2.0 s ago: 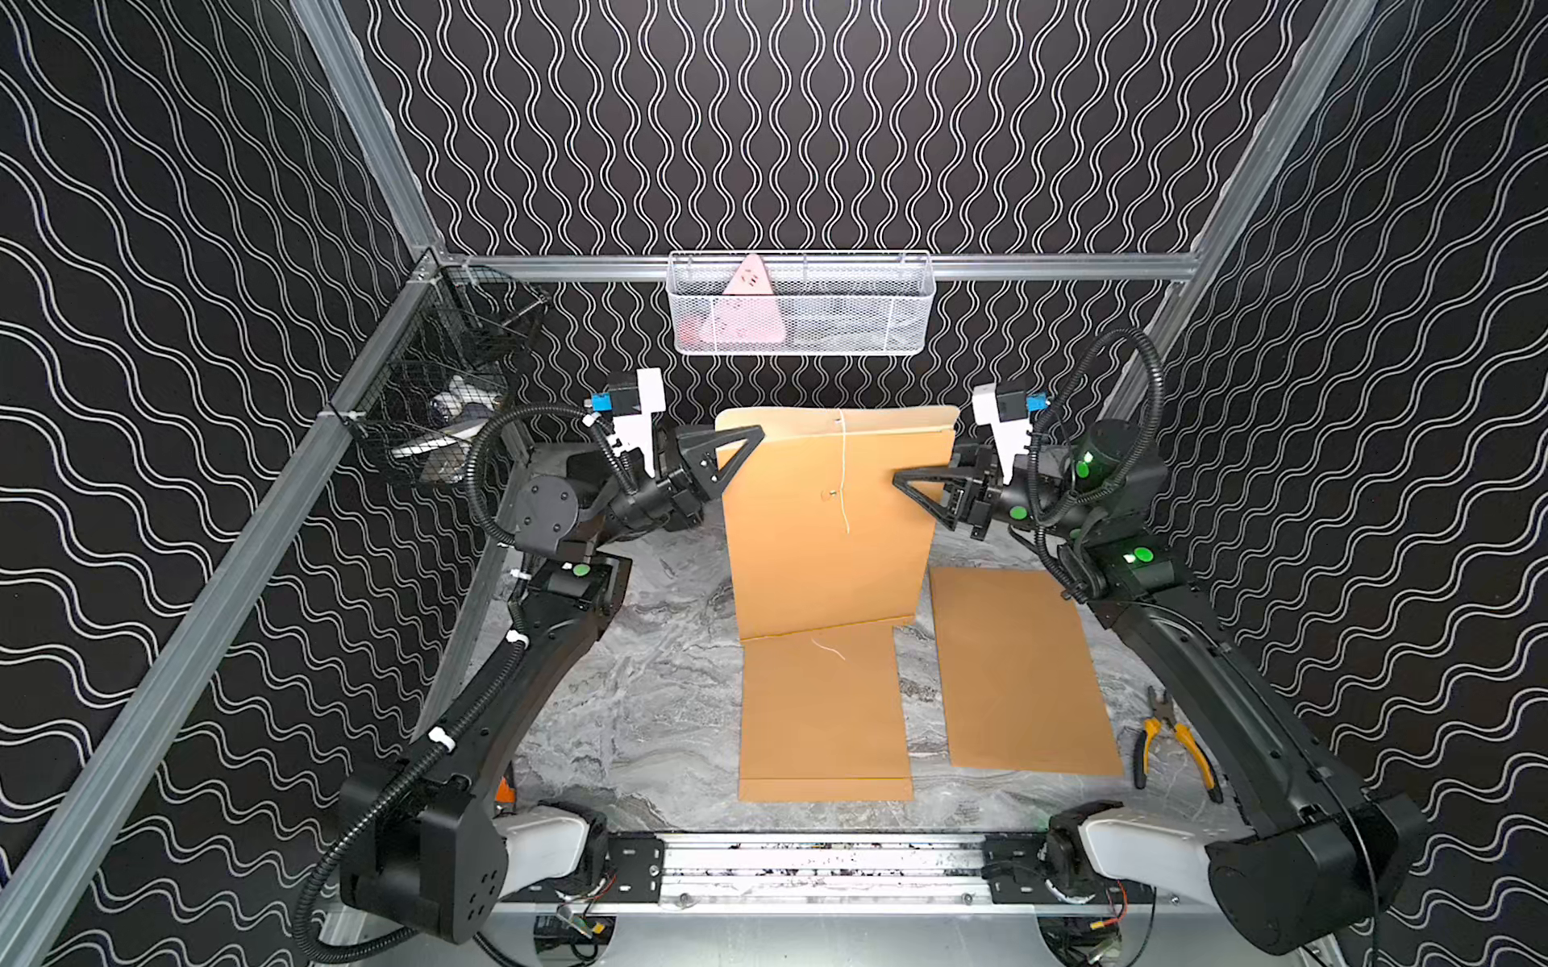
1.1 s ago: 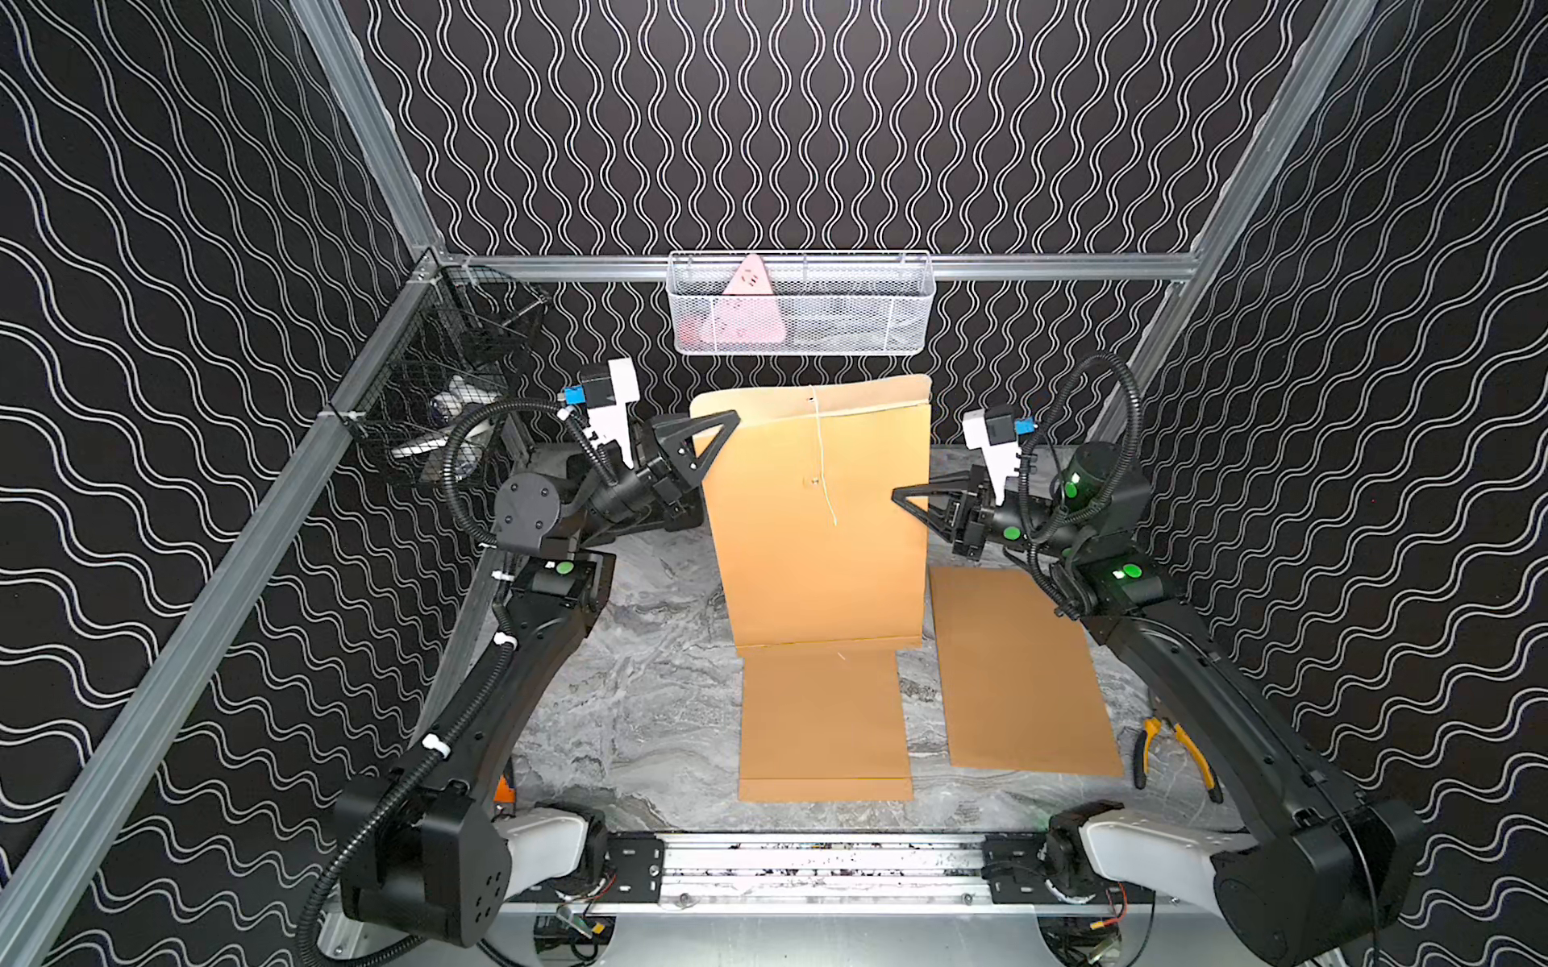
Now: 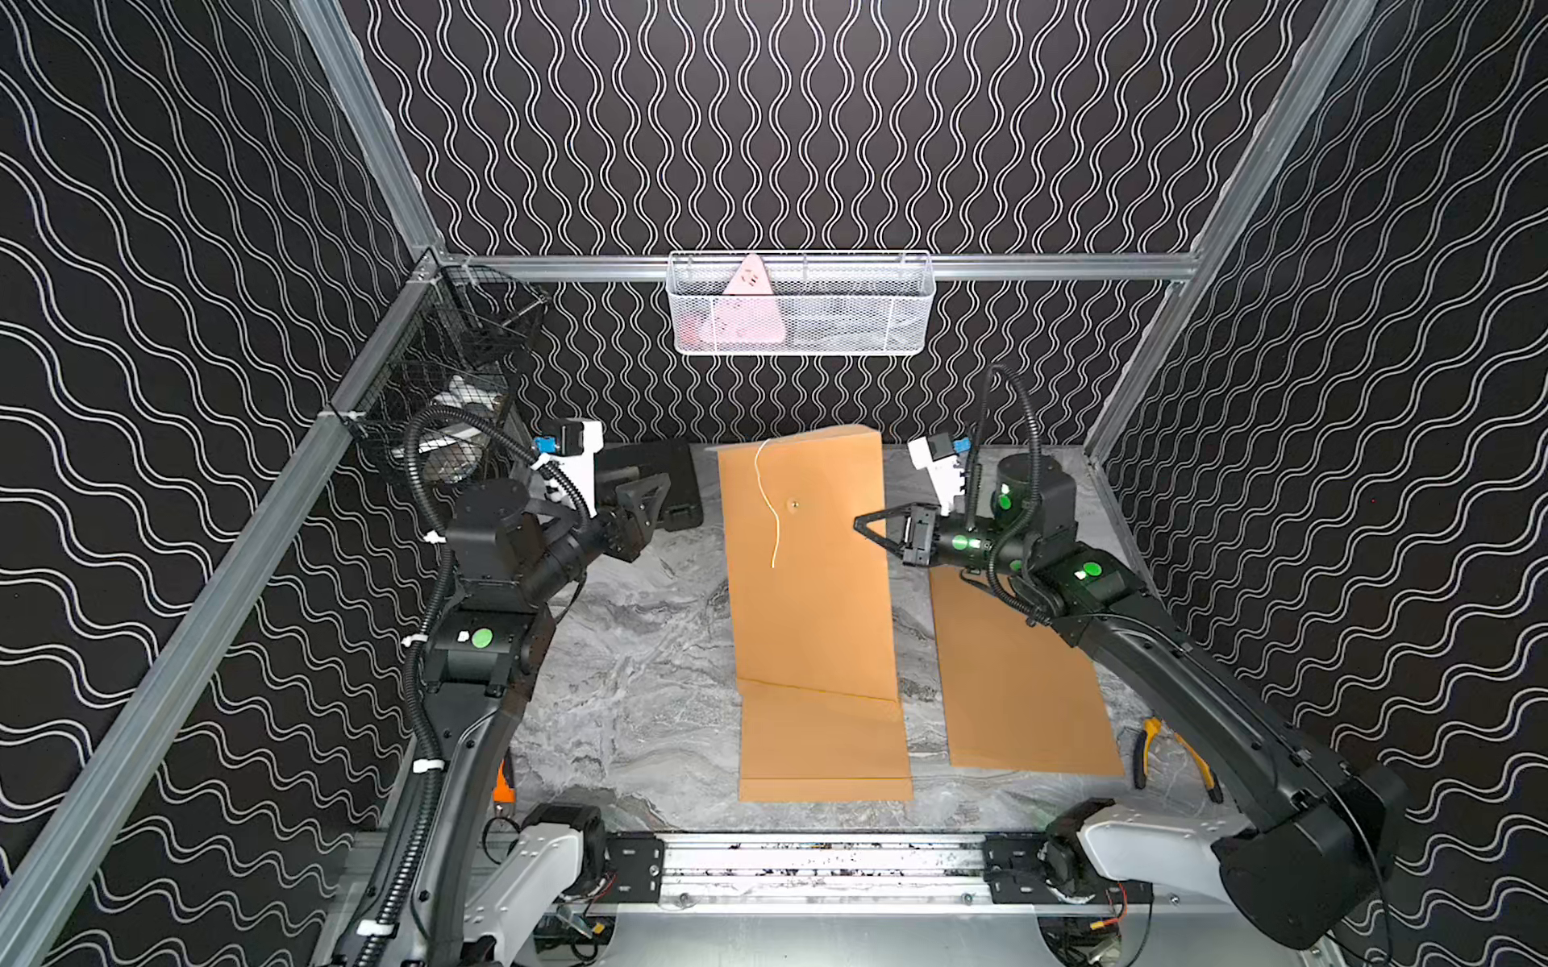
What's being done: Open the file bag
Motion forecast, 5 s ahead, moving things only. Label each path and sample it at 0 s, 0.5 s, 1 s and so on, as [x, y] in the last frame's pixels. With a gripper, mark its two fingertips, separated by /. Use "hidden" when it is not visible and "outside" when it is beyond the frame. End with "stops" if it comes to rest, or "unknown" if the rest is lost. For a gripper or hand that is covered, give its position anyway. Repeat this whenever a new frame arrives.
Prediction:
brown paper file bag: [808, 563] [784, 624] [750, 655] [714, 662] [677, 670] [667, 674] [665, 676] stops
robot's left gripper: [638, 471]/[667, 479] [628, 499]/[661, 508] [630, 505]/[663, 514] stops
robot's right gripper: [856, 523]/[856, 523] [820, 569]/[821, 570] [790, 597]/[791, 597] [761, 615]/[761, 615] [730, 617]/[730, 617] [723, 625]/[724, 626] [725, 632]/[726, 632] [724, 630]/[734, 637] stops

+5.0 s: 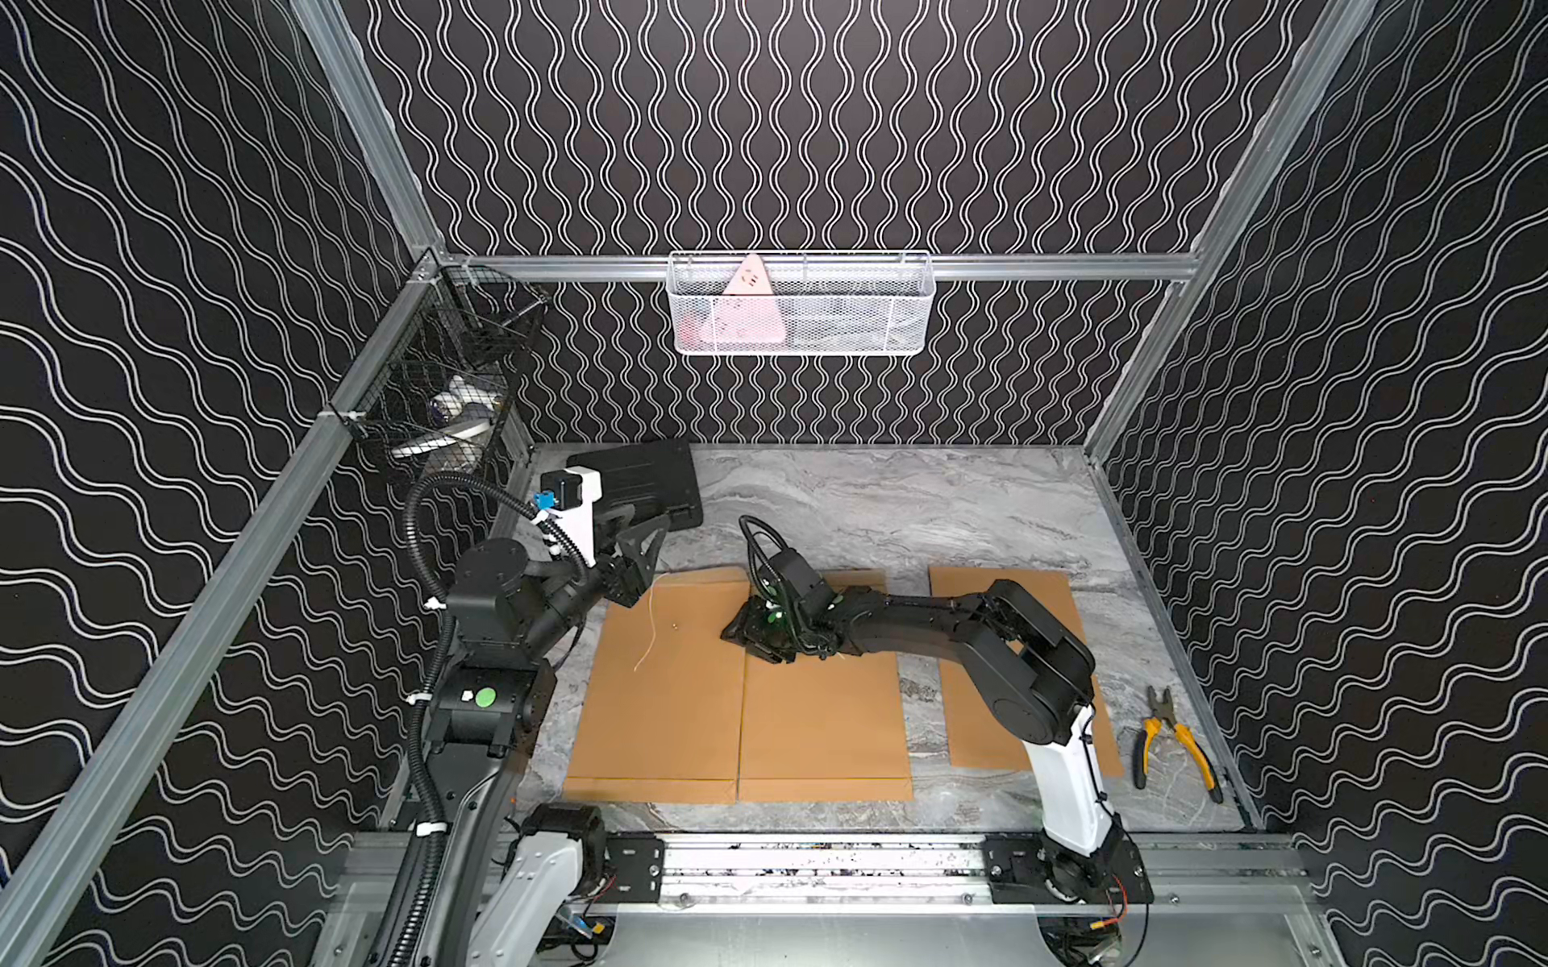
brown paper file bag: [1021, 670] [1021, 670] [1021, 670] [1021, 670] [1021, 670] [1021, 670] [1021, 672] [1021, 672] [1021, 672] [1018, 665] [997, 626]
robot's left gripper: [634, 509]/[667, 520] [633, 509]/[667, 520] [633, 509]/[667, 520] [634, 501]/[669, 507] [726, 512]/[759, 519] [871, 552]/[901, 568] [947, 603]/[973, 622] [952, 624]/[977, 643] [952, 628]/[976, 647] [943, 621]/[967, 639] [928, 608]/[953, 623]
robot's right gripper: [721, 635]/[738, 646] [720, 631]/[738, 642] [730, 628]/[749, 638] [823, 577]/[850, 592] [966, 570]/[1002, 596] [1026, 606]/[1062, 647] [1039, 654]/[1063, 693] [1066, 708]/[1067, 709] [1045, 708]/[1045, 709] [1026, 697]/[1027, 699] [1004, 657]/[1005, 658]

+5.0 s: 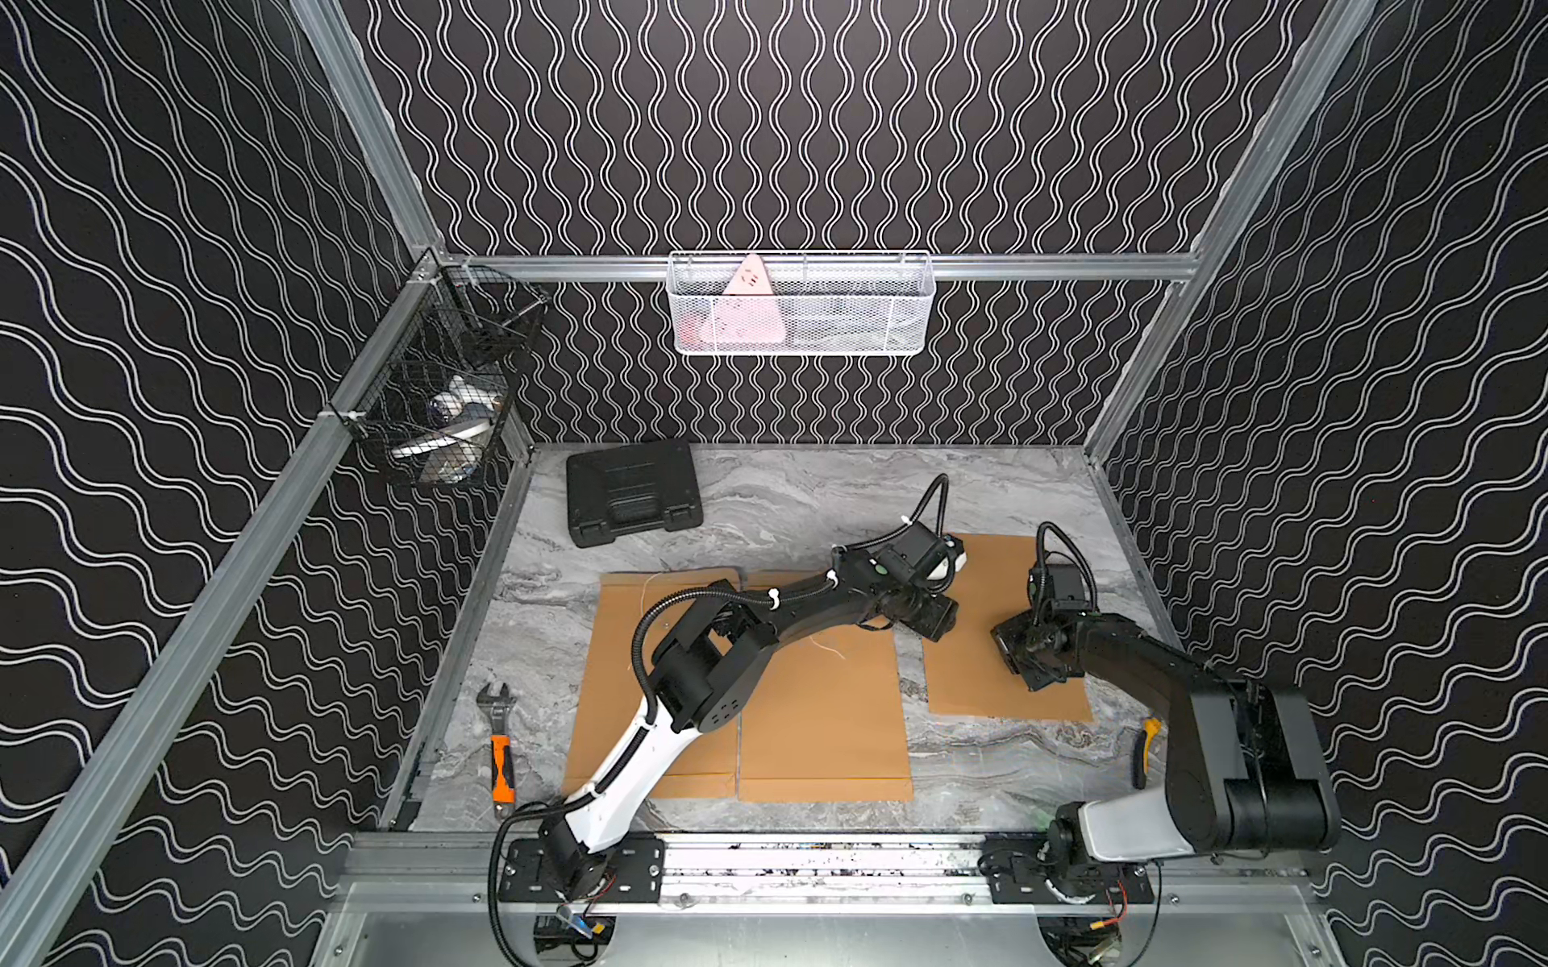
brown paper file bag: [997, 626] [992, 621] [989, 619] [984, 616] [982, 614] [987, 604] [996, 592] [1005, 580] [1013, 568] [1009, 508] [970, 476]
robot's left gripper: [928, 608]/[953, 623] [946, 573]/[962, 581] [941, 590]/[941, 590] [932, 587]/[934, 587] [929, 587]/[930, 588] [931, 587]/[932, 588] [933, 590]/[935, 590] [939, 585]/[940, 586] [914, 558]/[935, 564] [905, 521]/[933, 526] [844, 524]/[871, 520]
robot's right gripper: [1004, 657]/[1005, 658] [1002, 630]/[1003, 631] [1029, 638]/[1051, 675] [1009, 678]/[1025, 725] [1002, 673]/[1013, 718] [999, 645]/[1006, 686] [997, 631]/[1006, 662] [993, 630]/[993, 631] [1002, 608]/[1002, 609] [1000, 564]/[1001, 564] [977, 555]/[978, 555]

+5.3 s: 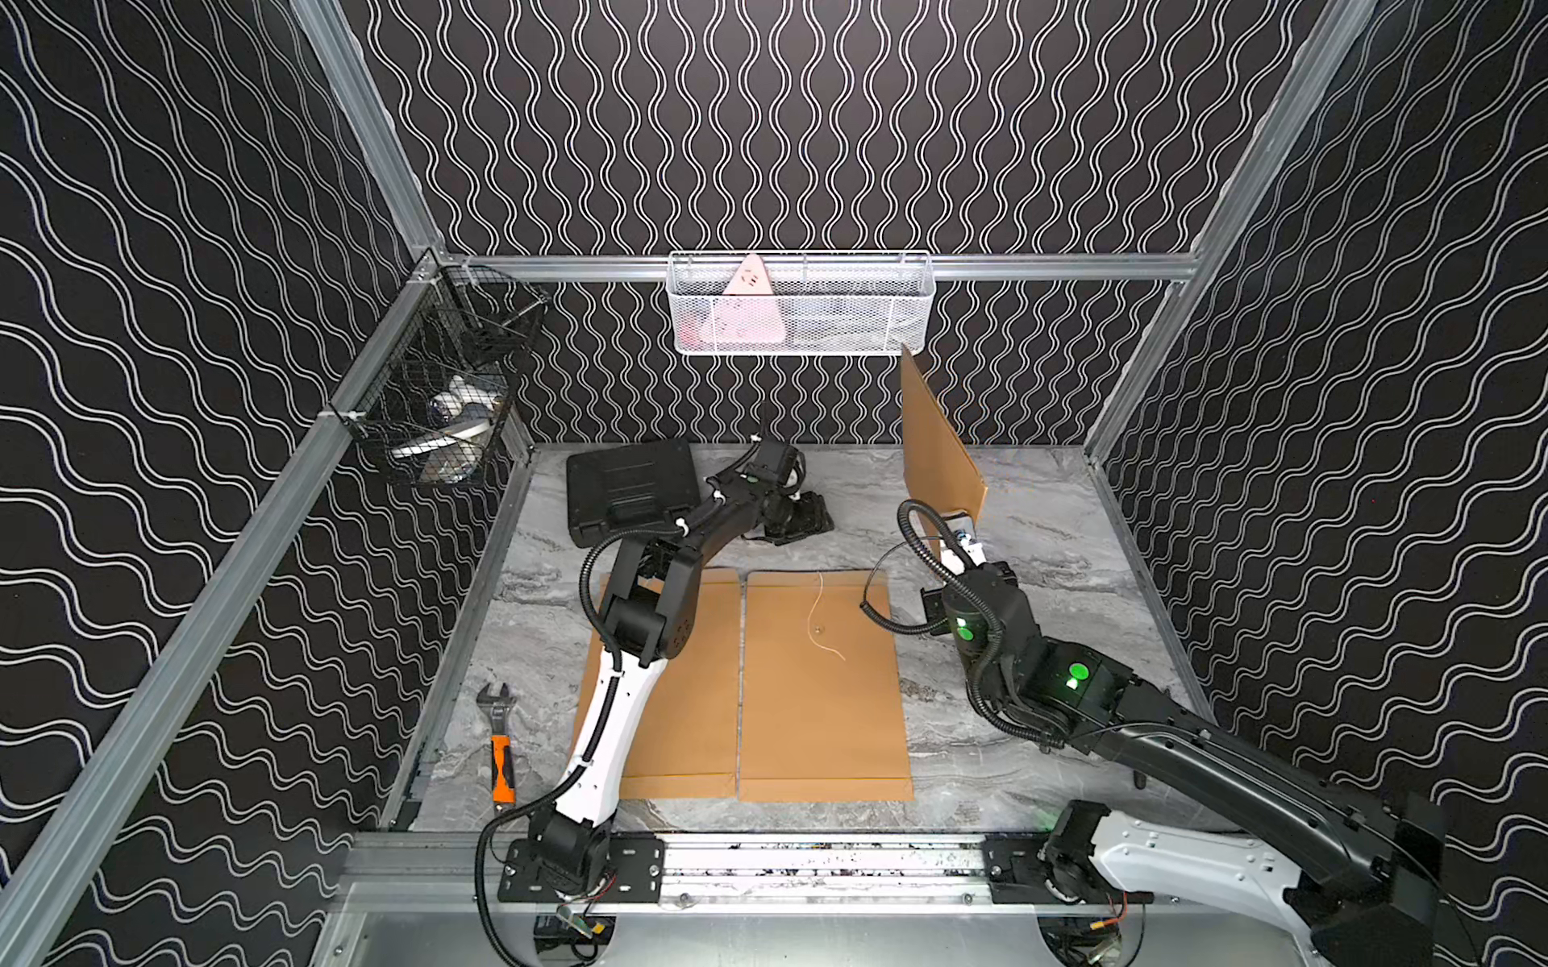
brown paper file bag: [941, 462] [914, 460] [876, 463] [856, 462] [850, 460] [846, 461] [844, 464] [833, 480] [839, 466] [825, 451] [790, 438]
robot's left gripper: [806, 532]/[832, 524] [772, 504]/[801, 484] [779, 460]/[806, 432] [784, 424]/[809, 392] [779, 460]/[805, 426] [775, 477]/[802, 444] [751, 519]/[789, 493] [742, 386]/[781, 360] [528, 386]/[550, 451] [663, 380]/[702, 370] [693, 399]/[734, 381]
robot's right gripper: [953, 554]/[954, 554] [933, 553]/[934, 553] [907, 559]/[908, 559] [895, 557]/[896, 557] [893, 558]/[894, 557] [882, 560]/[884, 560] [886, 558]/[887, 558] [874, 562]/[874, 562] [879, 549]/[879, 549] [880, 544]/[881, 543] [849, 527]/[850, 526]

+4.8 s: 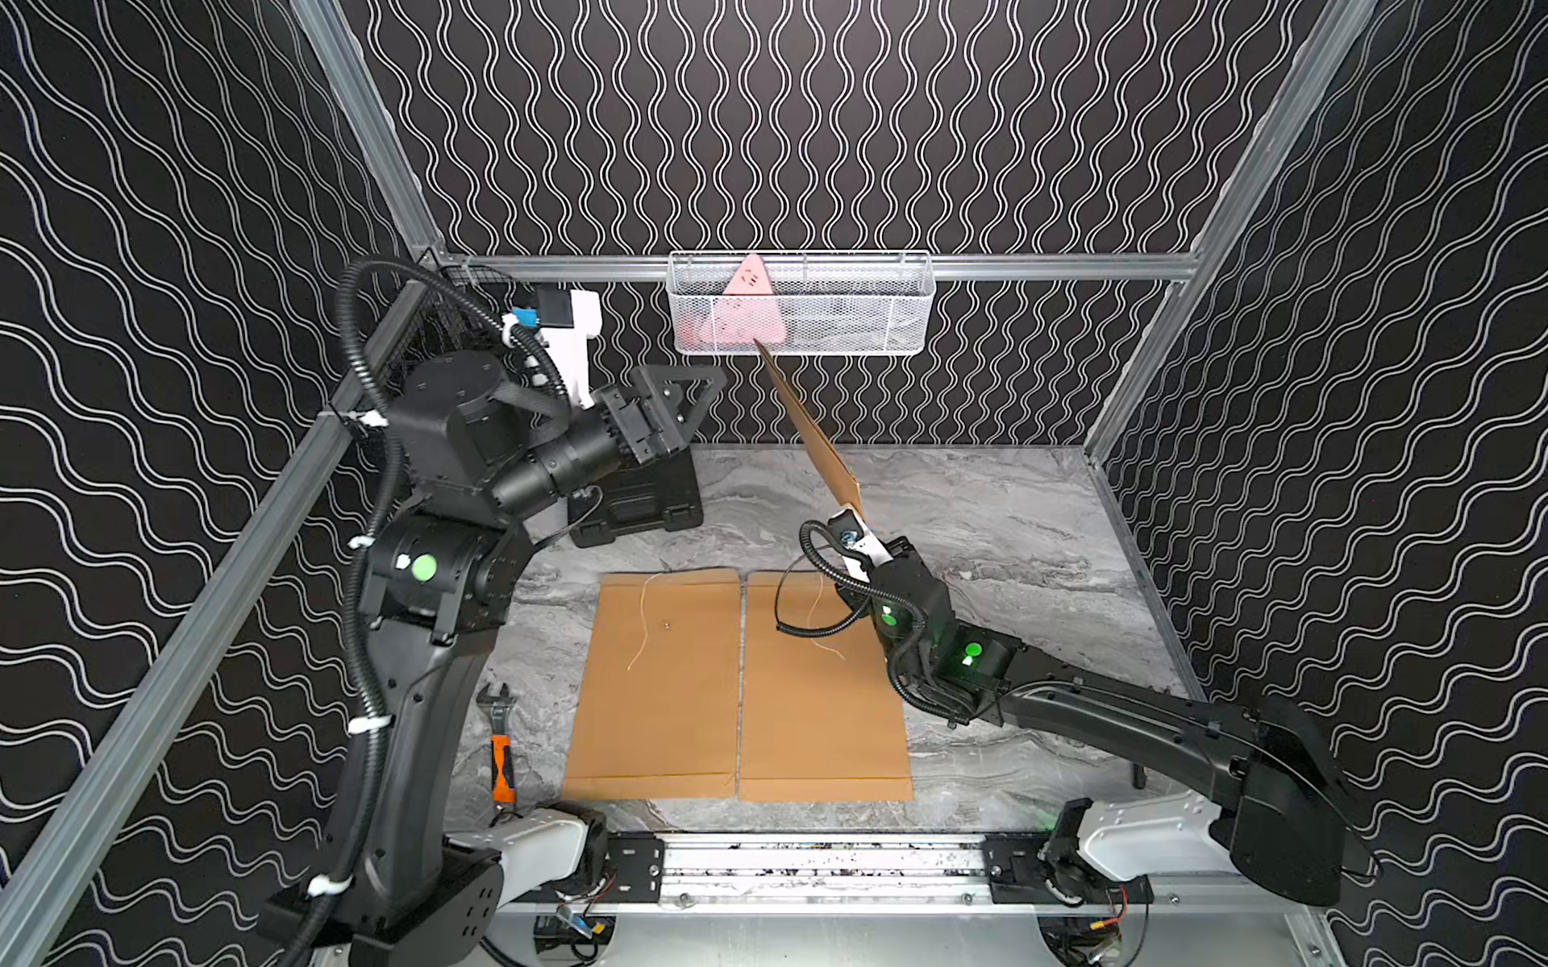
brown paper file bag: [813, 442] [757, 430] [743, 450] [760, 424] [762, 417] [757, 413] [759, 413] [796, 428] [815, 440] [833, 452] [851, 464]
robot's left gripper: [680, 389]/[721, 375] [699, 405]/[741, 386] [704, 415]/[743, 398] [719, 409]/[727, 405] [720, 405]/[721, 404] [716, 396]/[717, 396] [732, 403]/[733, 402] [747, 442]/[748, 442] [758, 456]/[758, 457] [784, 473]/[784, 473] [784, 474]/[785, 475]
robot's right gripper: [864, 531]/[865, 531] [826, 522]/[827, 522] [802, 517]/[803, 516] [799, 515]/[799, 515] [792, 521]/[811, 507] [817, 546]/[851, 526] [875, 539]/[919, 522] [926, 482]/[956, 485] [907, 469]/[917, 475] [895, 451]/[901, 453] [898, 452]/[899, 452]

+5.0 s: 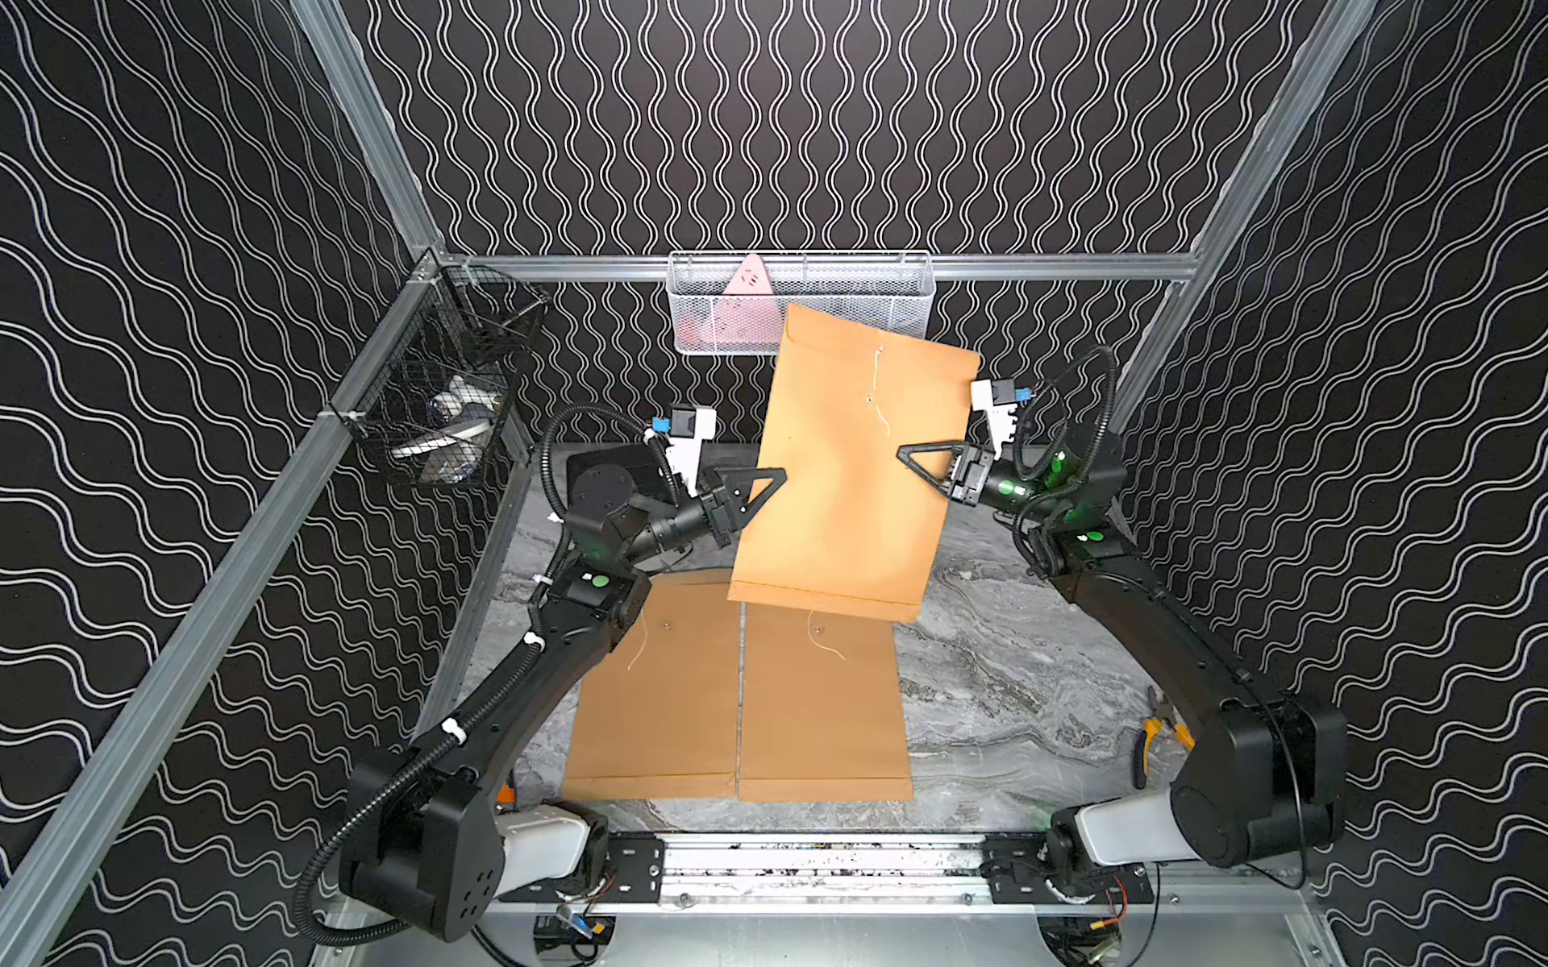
brown paper file bag: [851, 464] [851, 488] [847, 510] [842, 516] [840, 511] [805, 500] [795, 496] stops
robot's left gripper: [784, 474]/[785, 475] [778, 458]/[793, 468] [779, 434]/[794, 440] [784, 428]/[790, 431] [783, 426]/[784, 426] [765, 425]/[766, 425] [771, 430]/[771, 430] [787, 440]/[788, 440] [794, 442]/[794, 443] [804, 455]/[804, 456] [810, 462]/[811, 462]
robot's right gripper: [898, 452]/[899, 452] [899, 464]/[899, 464] [889, 491]/[889, 491] [887, 490]/[887, 490] [886, 485]/[886, 485] [907, 494]/[920, 491] [843, 503]/[856, 498] [821, 488]/[833, 482] [824, 482]/[836, 475] stops

